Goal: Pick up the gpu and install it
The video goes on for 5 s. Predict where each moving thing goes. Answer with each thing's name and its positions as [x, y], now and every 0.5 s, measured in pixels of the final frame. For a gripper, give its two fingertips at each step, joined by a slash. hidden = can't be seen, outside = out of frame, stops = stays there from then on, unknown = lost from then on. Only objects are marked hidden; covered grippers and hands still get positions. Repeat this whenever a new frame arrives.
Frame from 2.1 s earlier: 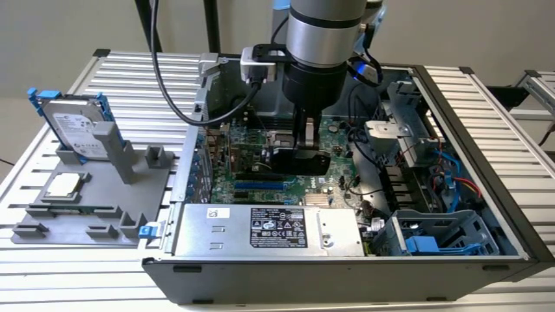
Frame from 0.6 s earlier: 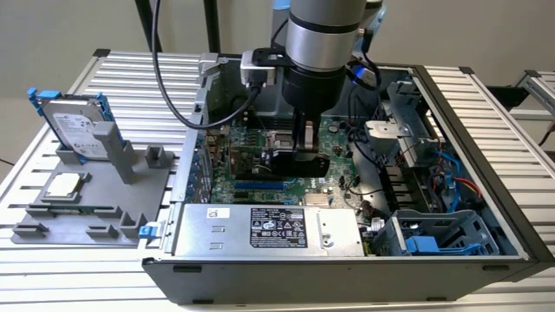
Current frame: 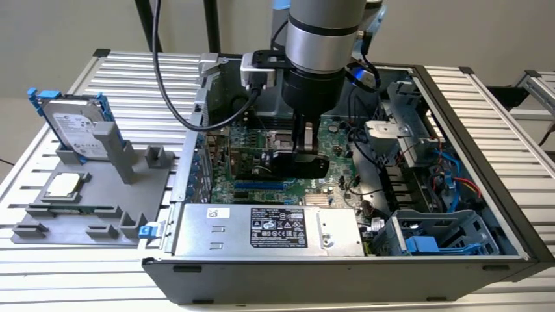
graphics card with black cooler: [280, 164] [278, 165] [277, 167] [275, 168] [271, 169] [269, 169] [266, 170] [263, 170] [261, 171] stops
gripper: [299, 163]/[299, 163] [297, 164]/[297, 164] [295, 166]/[295, 166] [293, 168]/[293, 168] [289, 170]/[289, 170] [286, 169]/[286, 169] [284, 169]/[284, 169] [280, 170]/[280, 170] [276, 170]/[276, 170] [273, 172]/[273, 172] [272, 173]/[272, 173]

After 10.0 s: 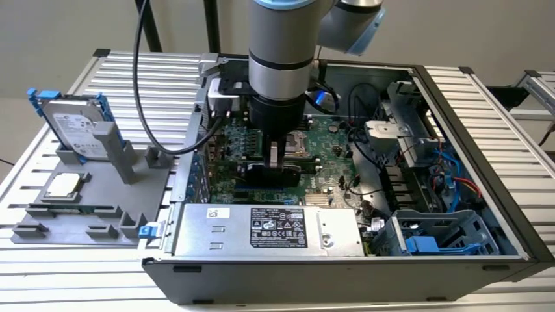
gripper: [272, 174]/[272, 174] [272, 175]/[272, 175] [272, 177]/[272, 177] [271, 179]/[271, 179] [271, 179]/[271, 179] [271, 180]/[271, 180] [272, 157]/[271, 196] [273, 152]/[272, 191] [274, 143]/[273, 183] [275, 139]/[274, 175] [274, 160]/[274, 160]

